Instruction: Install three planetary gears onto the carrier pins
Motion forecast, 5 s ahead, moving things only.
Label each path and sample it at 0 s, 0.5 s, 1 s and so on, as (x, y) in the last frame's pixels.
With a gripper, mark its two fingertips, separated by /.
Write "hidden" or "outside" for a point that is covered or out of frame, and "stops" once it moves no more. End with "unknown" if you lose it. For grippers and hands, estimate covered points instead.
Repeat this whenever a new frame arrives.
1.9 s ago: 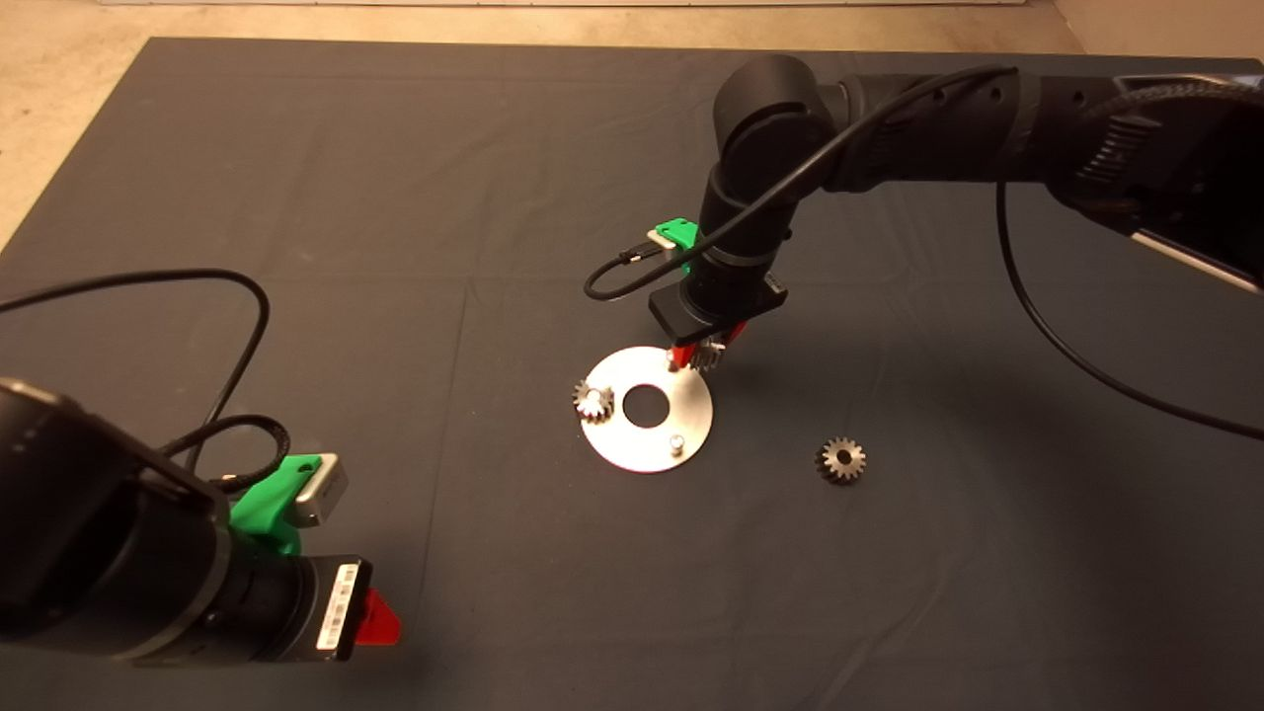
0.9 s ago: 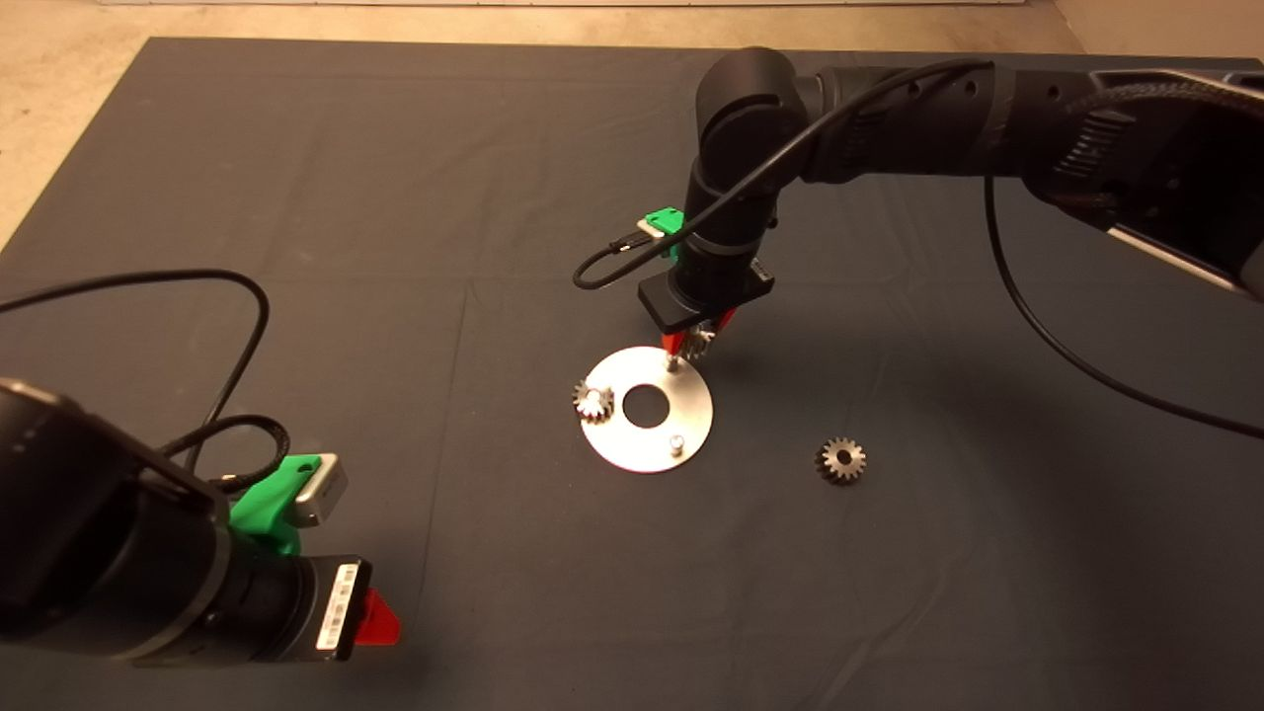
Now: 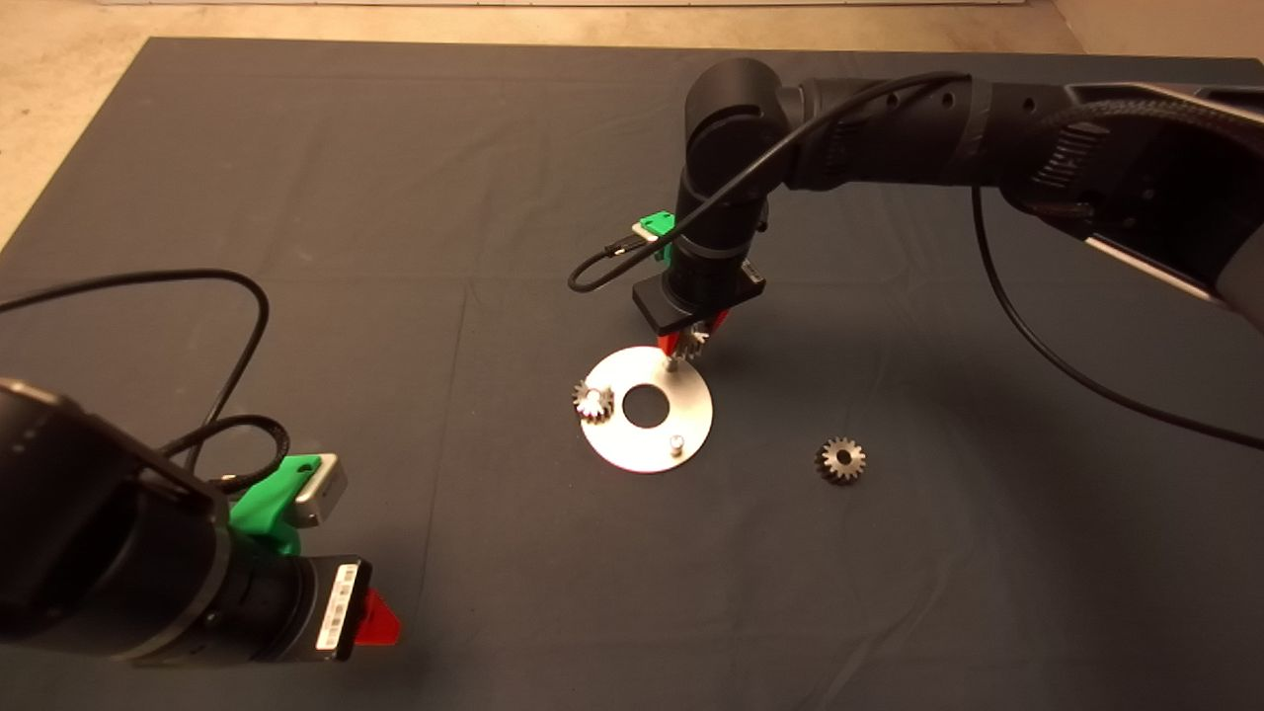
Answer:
small metal gear: (691, 340) (687, 354) (687, 355) (684, 354) (680, 353) stops

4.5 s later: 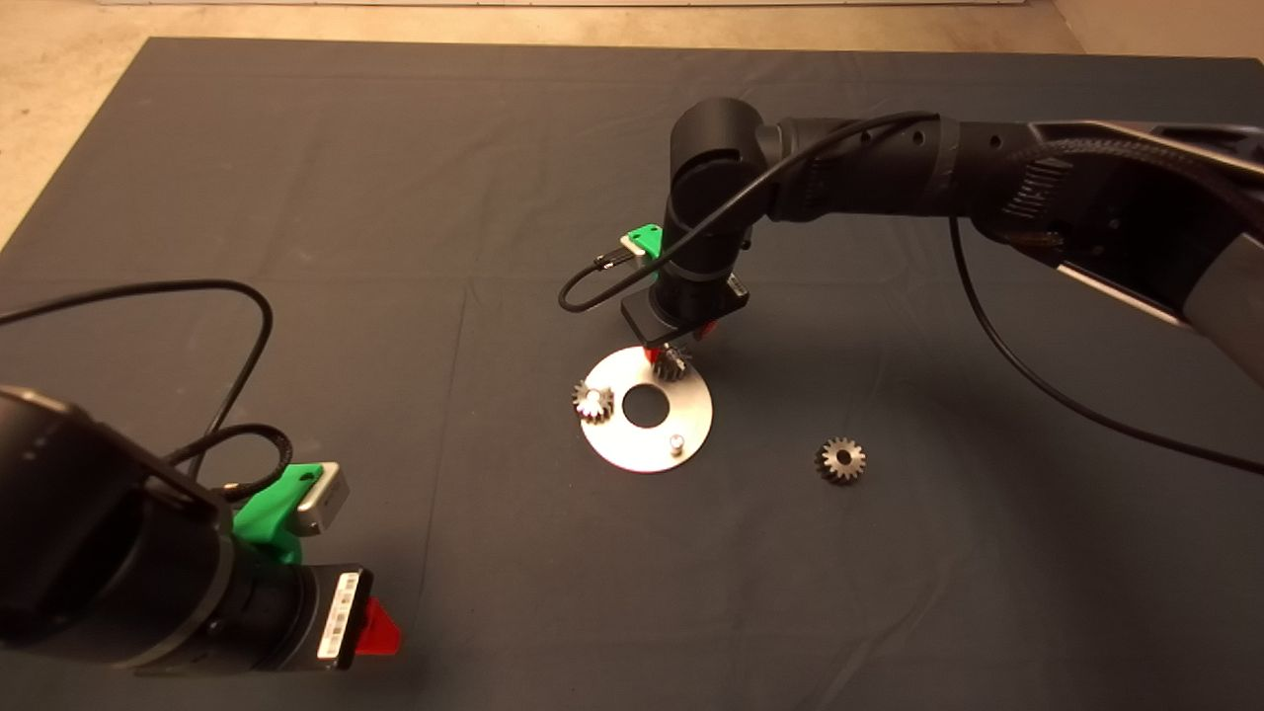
robot's right gripper: (654, 354)/(692, 337) (675, 369)/(717, 338) (793, 373)/(837, 346) (828, 436)/(870, 410) (836, 474)/(878, 448) (834, 488)/(881, 458) (829, 466)/(876, 437) stops

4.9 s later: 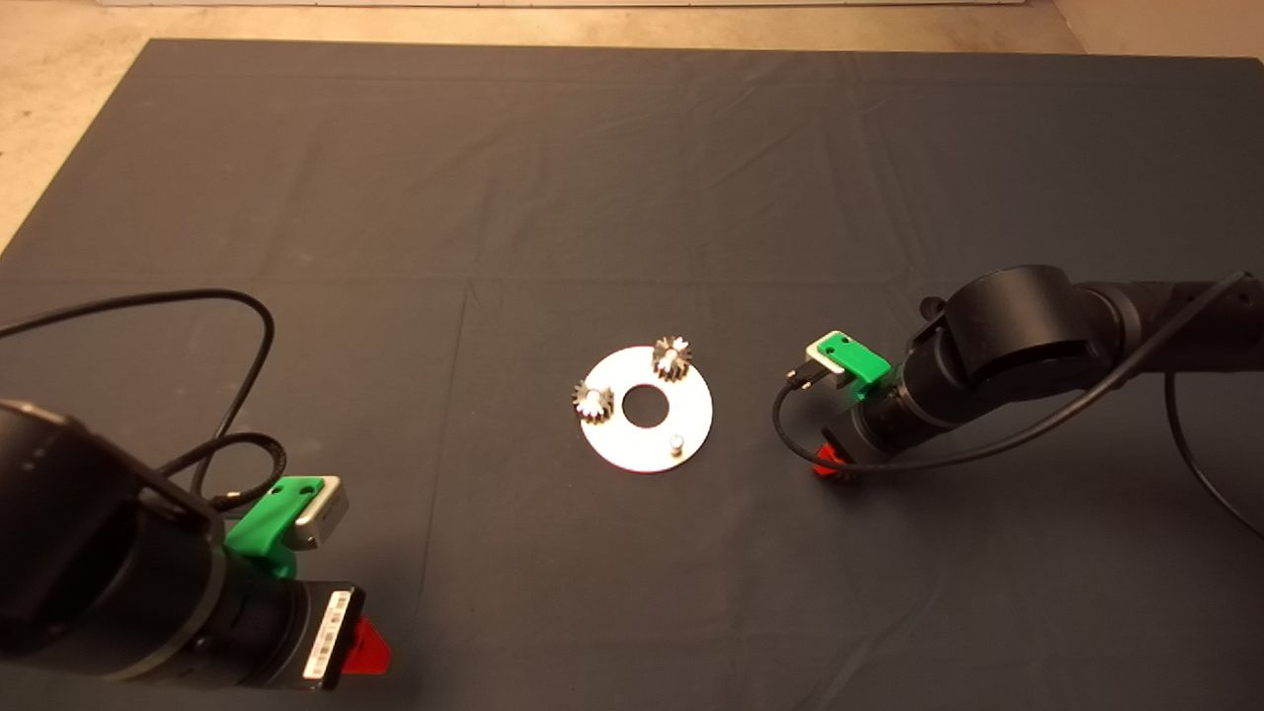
robot's left gripper: (274, 669)/(371, 666) (273, 678)/(370, 675) (269, 685)/(366, 681) (267, 688)/(365, 684) (267, 688)/(365, 684) (267, 688)/(365, 684) (267, 691)/(365, 687) stops
robot's right gripper: (823, 462)/(871, 430) (824, 463)/(867, 434) (825, 463)/(864, 436) (826, 471)/(861, 447) (829, 469)/(857, 449) (829, 468)/(856, 450) (828, 468)/(854, 450) (771, 445)/(796, 422) (706, 466)/(730, 439) (672, 447)/(698, 423) (663, 436)/(689, 412)

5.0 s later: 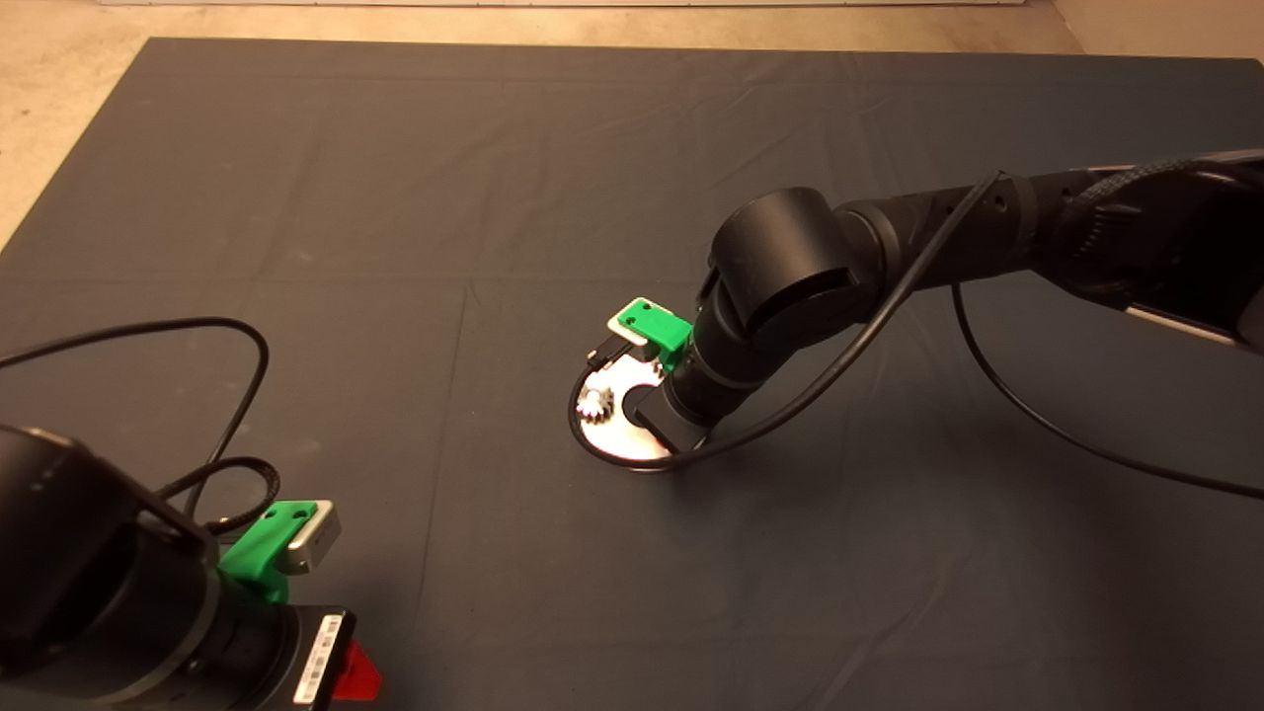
robot's left gripper: (262, 698)/(361, 693) (262, 697)/(360, 694) (260, 700)/(358, 696) (259, 704)/(357, 700) (258, 709)/(357, 705) (258, 709)/(357, 705) outside/(357, 709) outside stops

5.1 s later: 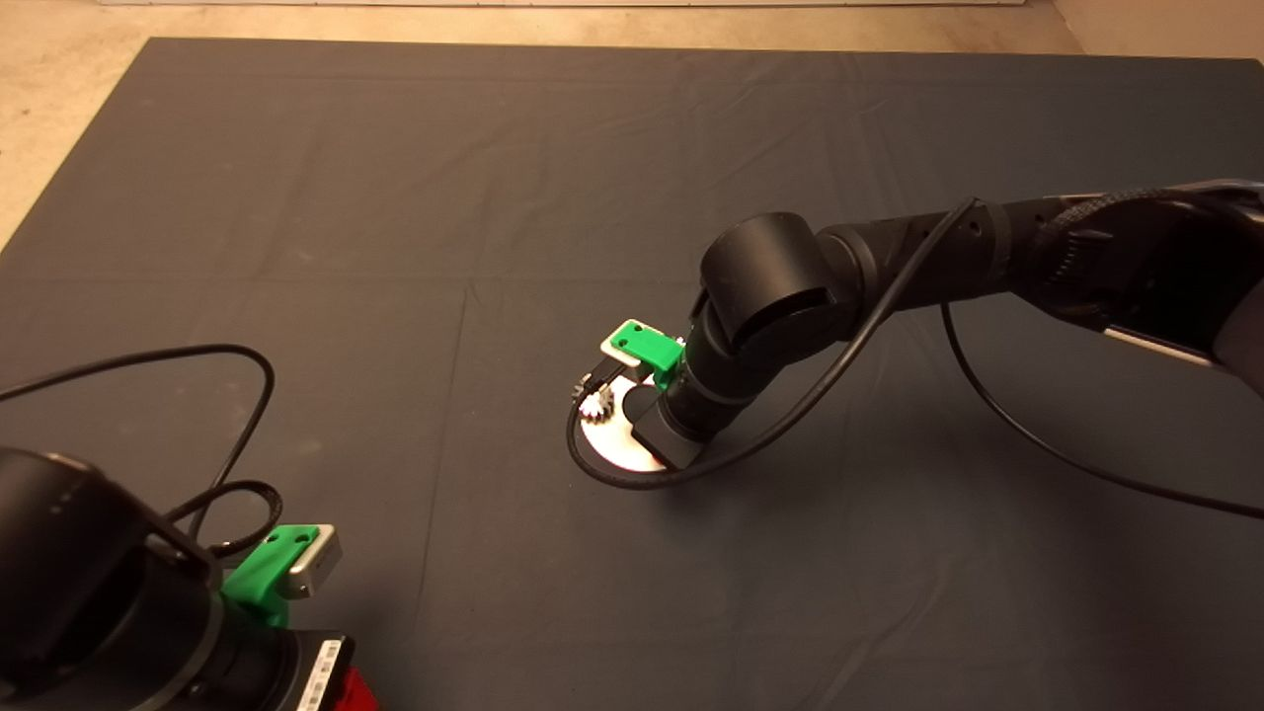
robot's right gripper: (661, 452)/(684, 427) (661, 451)/(684, 426) (666, 447)/(689, 423) (668, 447)/(691, 422) (667, 454)/(690, 430) (666, 453)/(689, 428) (665, 450)/(688, 426) (665, 450)/(688, 426) (663, 449)/(687, 423) (660, 449)/(691, 417) (740, 411)/(786, 374)

